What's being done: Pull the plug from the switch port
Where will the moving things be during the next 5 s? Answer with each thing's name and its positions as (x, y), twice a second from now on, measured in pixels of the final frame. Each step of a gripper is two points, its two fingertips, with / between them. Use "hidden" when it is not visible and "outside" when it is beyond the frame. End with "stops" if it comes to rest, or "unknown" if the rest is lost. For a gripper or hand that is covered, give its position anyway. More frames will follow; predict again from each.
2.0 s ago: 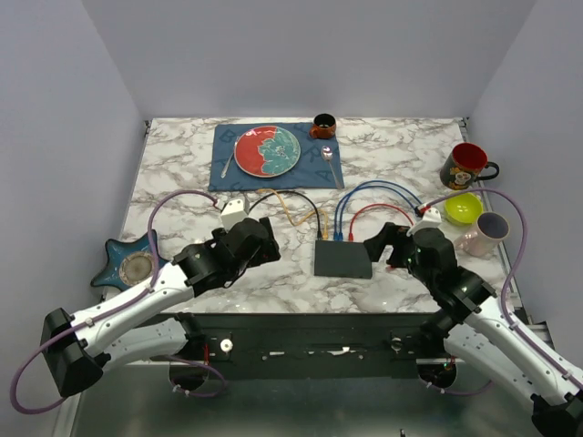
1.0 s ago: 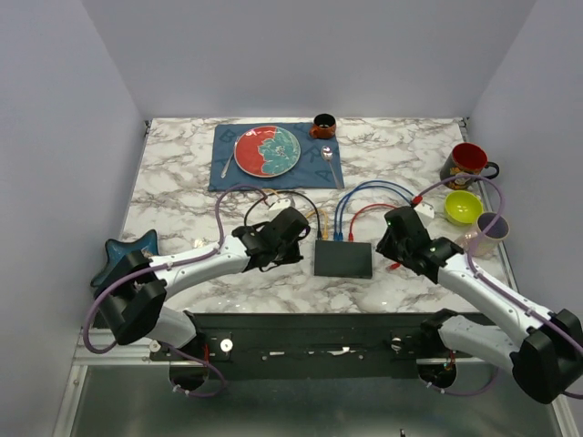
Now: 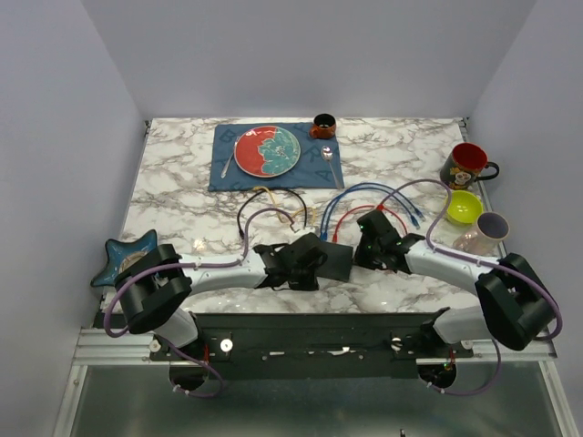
black network switch: (324, 259) (318, 260) (315, 260) (313, 263) (297, 269) (282, 258) (279, 254) (281, 254) (286, 249) (291, 234) (302, 222)
black network cable: (271, 202) (268, 202) (267, 202) (267, 202) (292, 201) (330, 208) (329, 211) (330, 212) (331, 211) (352, 229) (370, 254)
yellow network cable: (284, 211) (282, 211) (281, 211) (281, 211) (290, 213) (301, 220) (304, 221) (307, 221) (309, 219) (319, 219) (337, 228)
red network cable: (378, 229) (373, 232) (372, 234) (372, 236) (364, 281) (355, 288) (352, 291) (352, 291) (353, 288) (351, 287) (342, 287)
blue network cable: (366, 198) (362, 198) (361, 198) (361, 200) (375, 235) (380, 261) (381, 263) (381, 263) (382, 260) (383, 261) (382, 265)
blue network cable: (368, 203) (364, 204) (363, 204) (363, 206) (375, 240) (378, 266) (378, 268) (378, 268) (380, 265) (380, 266) (378, 269)
robot's left gripper: (318, 287)/(318, 287) (297, 287)/(297, 287) (284, 293)/(284, 293) (291, 285)/(291, 285) (281, 283)/(281, 283) (264, 261)/(264, 261) (252, 239)/(261, 236) (267, 282)/(267, 282) (283, 280)/(283, 280) (279, 262)/(279, 262) (281, 243)/(281, 243)
robot's right gripper: (353, 262)/(353, 262) (355, 238)/(355, 238) (345, 236)/(345, 236) (336, 249)/(336, 249) (319, 266)/(319, 266) (299, 281)/(299, 281) (299, 233)/(299, 233) (321, 208)/(321, 208) (320, 222)/(320, 222) (329, 235)/(329, 235) (333, 246)/(333, 246)

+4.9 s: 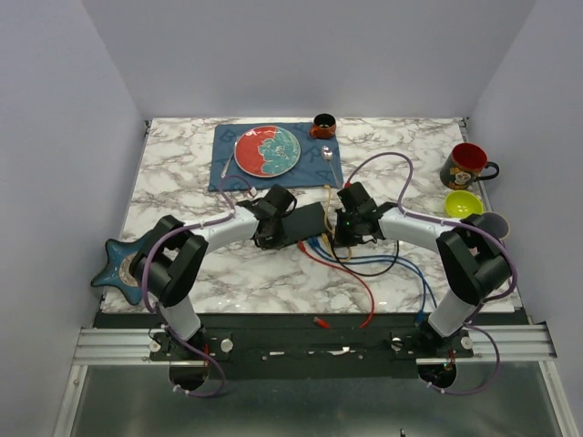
black network switch: (300, 225) (309, 210) (314, 201) (314, 201) (310, 203) stops
yellow network cable: (336, 229) (339, 224) (341, 221) (341, 221) (336, 224) (336, 225) (338, 226) (348, 225) (349, 227) (355, 231) (361, 230)
red network cable: (348, 287) (320, 287) (303, 287) (303, 287) (296, 288) stops
robot's left gripper: (280, 247)/(280, 247) (290, 222)/(290, 222) (274, 205)/(288, 200) (262, 242)/(273, 238) (260, 254)/(271, 249) (258, 247)/(269, 241) (253, 256)/(265, 250) (251, 263)/(262, 257) (250, 264)/(261, 258) (250, 265)/(261, 260) (252, 260)/(263, 254)
robot's right gripper: (333, 245)/(333, 245) (337, 238)/(337, 238) (348, 212)/(354, 213) (347, 235)/(347, 235) (332, 246)/(332, 246) (329, 198)/(355, 202) (329, 203)/(341, 205) (357, 203)/(357, 203) (356, 234)/(356, 234) (352, 257)/(357, 256) (349, 255)/(370, 251)

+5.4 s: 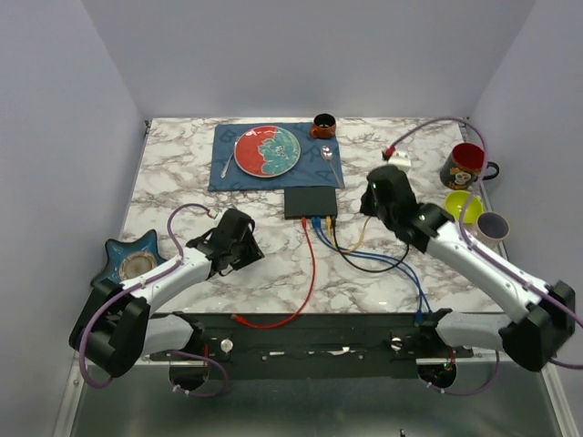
black network switch: (310, 203) (311, 202) (312, 201) (312, 201) (312, 201) (312, 201) (302, 203) (293, 204) stops
yellow network cable: (365, 229) (377, 243) (380, 250) (379, 249) (379, 249) (379, 249) (371, 246) (363, 243) stops
blue network cable: (378, 261) (378, 261) (377, 263) (377, 264) (377, 264) (377, 264) (372, 264) (366, 263) stops
blue network cable: (374, 265) (374, 265) (374, 265) (374, 266) (374, 266) (374, 266) (368, 265) (363, 265) stops
robot's left gripper: (253, 260)/(263, 255) (255, 258)/(265, 252) (263, 260)/(273, 255) (271, 235)/(281, 230) (279, 219)/(285, 216) (277, 227)/(282, 225) (267, 227)/(272, 224) (249, 209)/(273, 196) (258, 190)/(282, 179) (274, 201)/(294, 192) (279, 218)/(289, 214)
robot's right gripper: (366, 197)/(366, 197) (376, 226)/(376, 226) (369, 257)/(369, 257) (349, 256)/(352, 257) (352, 211)/(352, 211) (343, 225)/(343, 225) (324, 229)/(324, 229) (337, 211)/(363, 218) (341, 204)/(368, 208) (340, 212)/(353, 219) (334, 234)/(341, 237)

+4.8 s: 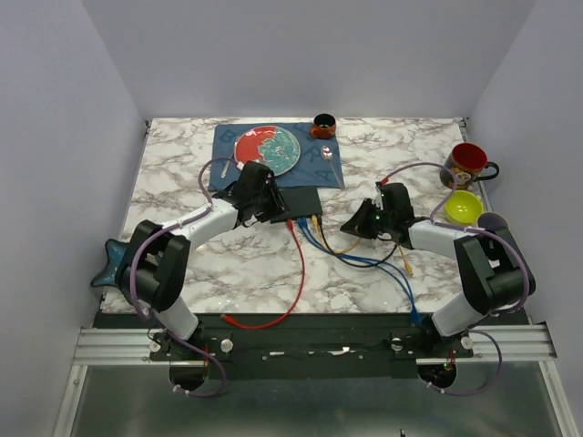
robot's left gripper: (279, 215)/(289, 210) (285, 204)/(295, 200) stops
robot's right gripper: (341, 229)/(343, 229) (327, 225)/(338, 232) (318, 214)/(326, 219) (319, 212)/(324, 216) (319, 213)/(322, 216) (319, 213)/(321, 215) (318, 212)/(322, 215) (318, 212)/(324, 216) (319, 215)/(325, 218) (316, 217)/(321, 220) (315, 216)/(319, 219)

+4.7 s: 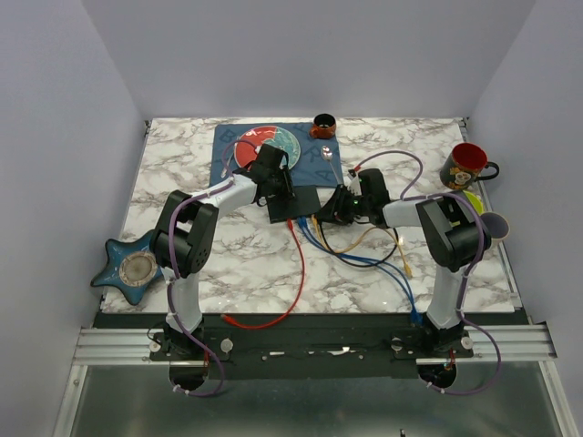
black network cable: (363, 250) (363, 250) (363, 250) (363, 250) (363, 250) (363, 250) (363, 250) (371, 249) (376, 249) (377, 252) (379, 254)
robot's left gripper: (287, 203)/(297, 200) (287, 203)/(297, 199) (287, 203)/(297, 199) (287, 203)/(297, 199) (286, 203)/(296, 199) (303, 214)/(311, 211) (310, 221)/(319, 217) (309, 220)/(318, 215) (298, 212)/(308, 208) (322, 238)/(345, 238) (336, 249)/(359, 247)
robot's right gripper: (315, 216)/(320, 219) (316, 216)/(319, 219) (317, 215)/(320, 218) (320, 214)/(323, 217) (321, 215)/(322, 216) (321, 216)/(322, 216) (322, 218)/(323, 218) (333, 222)/(333, 223) (359, 192)/(359, 192) (352, 207)/(352, 208) (351, 208)/(351, 208)

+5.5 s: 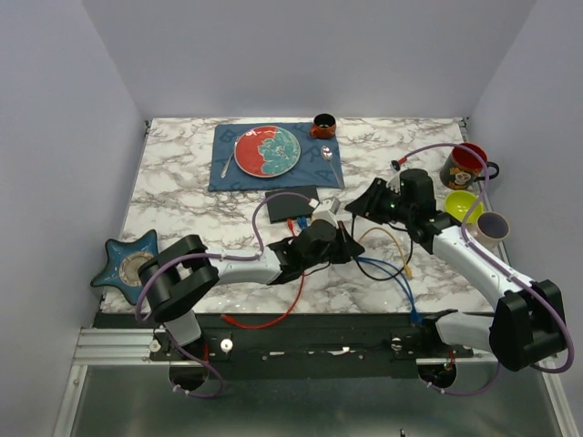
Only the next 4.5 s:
black network cable: (381, 255) (337, 248) (264, 229) (212, 222) (211, 233) stops
robot's left gripper: (363, 249)/(363, 249) (335, 238)/(335, 238) (243, 218)/(243, 218) (203, 211)/(203, 211) (173, 201)/(195, 179) (251, 213)/(271, 201) (279, 201)/(283, 198) (280, 208)/(286, 204) stops
robot's right gripper: (347, 207)/(354, 210) (355, 195)/(365, 199) (357, 199)/(367, 203) (355, 211)/(365, 215) (352, 212)/(362, 216) (341, 220)/(349, 223) (326, 215)/(333, 219) (319, 214)/(326, 219) (315, 214)/(321, 218) (313, 213)/(318, 217)

